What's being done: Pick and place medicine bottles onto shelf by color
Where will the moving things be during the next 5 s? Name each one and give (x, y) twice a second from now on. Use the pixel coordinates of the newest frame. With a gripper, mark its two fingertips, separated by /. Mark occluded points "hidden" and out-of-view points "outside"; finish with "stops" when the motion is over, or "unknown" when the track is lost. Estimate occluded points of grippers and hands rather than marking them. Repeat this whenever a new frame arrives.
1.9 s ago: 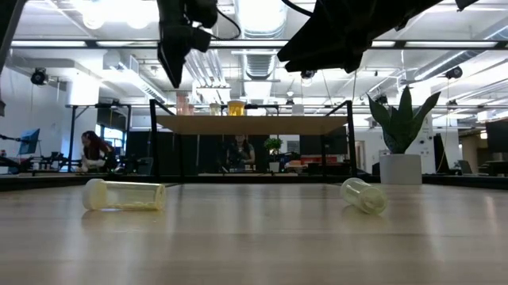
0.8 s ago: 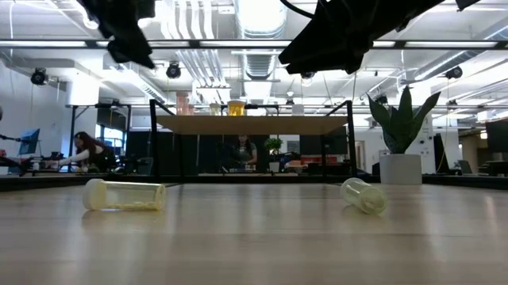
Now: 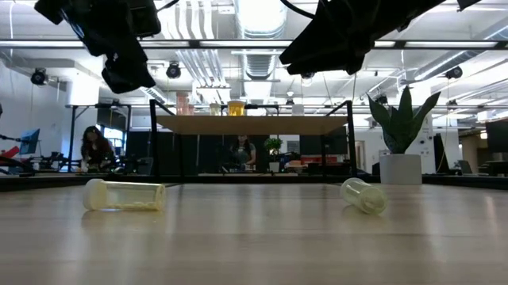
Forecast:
pale yellow medicine bottle: (125, 196) (125, 196) (125, 196) (125, 196) (126, 196) (122, 180) (118, 128) (137, 84) (157, 59) (166, 57) (169, 54)
robot's left gripper: (149, 83)/(142, 61) (105, 120)/(88, 99) (97, 183)/(76, 175) (104, 208)/(82, 204) (104, 208)/(86, 207) (99, 193)/(85, 190) (96, 131)/(85, 125) (122, 80)/(112, 72) (146, 69)/(138, 61) (150, 67)/(142, 60) (153, 65)/(145, 57)
robot's right gripper: (279, 68)/(286, 77) (279, 68)/(286, 77) (280, 67)/(286, 77) (280, 66)/(287, 76) (280, 66)/(287, 76) (280, 66)/(287, 76) (279, 64)/(286, 75) (230, 70)/(239, 83) (197, 51)/(206, 69) (176, 41)/(195, 66) (163, 58)/(180, 74)

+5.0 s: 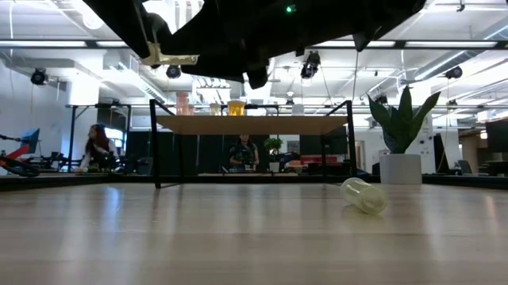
pale yellow medicine bottle: (169, 54) (168, 55) (168, 54) (169, 51) (175, 40) (185, 24) (194, 9) (199, 2) (199, 2) (199, 3) (197, 26)
robot's left gripper: (153, 65)/(145, 57) (153, 66)/(145, 58) (155, 64)/(146, 54) (155, 50)/(139, 28) outside outside outside (195, 2)/outside (195, 1)/outside outside outside
robot's right gripper: (163, 58)/(180, 74) (168, 63)/(176, 70) (169, 63)/(176, 70) (169, 63)/(176, 70) (181, 37)/(186, 47) (194, 9)/(195, 24) (195, 7)/(196, 21) (195, 4)/(196, 19) (195, 5)/(196, 19) (195, 5)/(196, 19) (194, 9)/(196, 26)

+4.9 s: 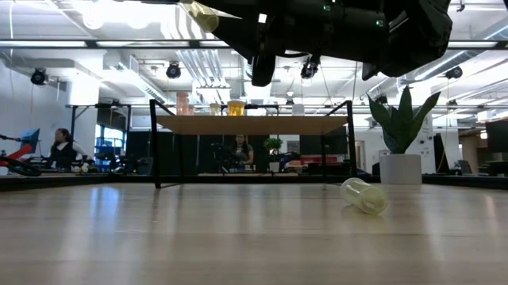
pale yellow medicine bottle: (198, 11) (192, 84) (186, 156) (188, 176) (192, 182) (196, 188) (195, 188) (193, 188) (198, 188) (195, 157) (200, 118)
robot's left gripper: outside outside outside (184, 19)/(173, 17) (160, 86)/(152, 81) (158, 94)/(150, 89) (160, 92)/(152, 87) (163, 89)/(155, 82) (169, 74)/(162, 66) (172, 38)/(164, 27) (168, 47)/(154, 30)
robot's right gripper: (194, 8)/(196, 26) (193, 17)/(196, 36) (209, 13)/(212, 34) (230, 52)/(234, 66) (232, 144)/(232, 143) (203, 179)/(206, 174) (208, 209)/(209, 203) (209, 209)/(210, 205) (211, 202)/(212, 200) (209, 169)/(210, 169) (210, 141)/(211, 144)

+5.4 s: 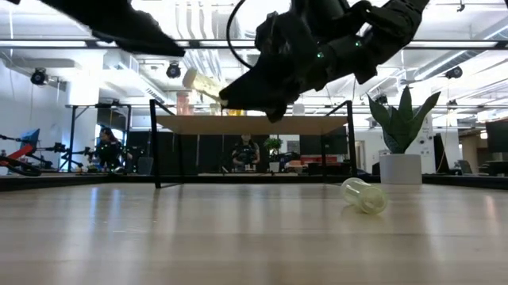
pale yellow medicine bottle: (207, 86) (205, 74) (204, 57) (205, 47) (207, 39) (209, 31) stops
robot's left gripper: (182, 53)/(172, 44) (187, 47)/(178, 40) (202, 31)/(187, 30) (217, 16)/(195, 21) (212, 17)/(187, 23) (207, 22)/(192, 26) (208, 23)/(194, 27) stops
robot's right gripper: (218, 103)/(218, 109) (217, 92)/(218, 99) (217, 78)/(216, 87) (218, 56)/(215, 68) (220, 48)/(216, 60) stops

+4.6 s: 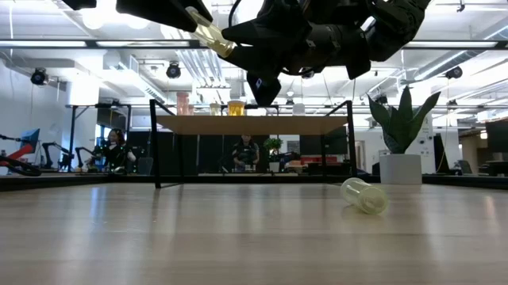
pale yellow medicine bottle: (211, 33) (211, 34) (205, 33) (197, 44) (201, 48) (202, 62) (206, 81) (205, 100) (200, 107) stops
robot's left gripper: (207, 24)/(195, 28) (207, 25)/(196, 29) (202, 26)/(193, 29) (195, 39)/(189, 39) (207, 46)/(204, 44) (202, 60)/(202, 58) (207, 77)/(206, 75) (207, 99)/(205, 97) (198, 102)/(195, 101) stops
robot's right gripper: (220, 45)/(216, 58) (220, 44)/(216, 58) (225, 41)/(219, 61) (256, 45)/(252, 62) (264, 42)/(260, 60) (264, 43)/(260, 61) stops

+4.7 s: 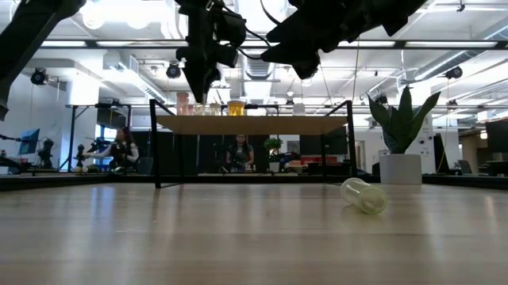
robot's left gripper: (200, 103)/(197, 101) (202, 100)/(199, 99) (199, 78)/(196, 76) (201, 20)/(197, 13) outside (192, 8)/outside outside outside (187, 6)/outside stops
robot's right gripper: (265, 46)/(260, 62) (265, 46)/(260, 62) (267, 50)/(262, 65) (287, 73)/(285, 87) (347, 92)/(342, 108) (371, 149)/(377, 158) (357, 182)/(367, 190) (362, 186)/(371, 192) (352, 183)/(372, 196) (348, 180)/(372, 196) (352, 203)/(379, 216)

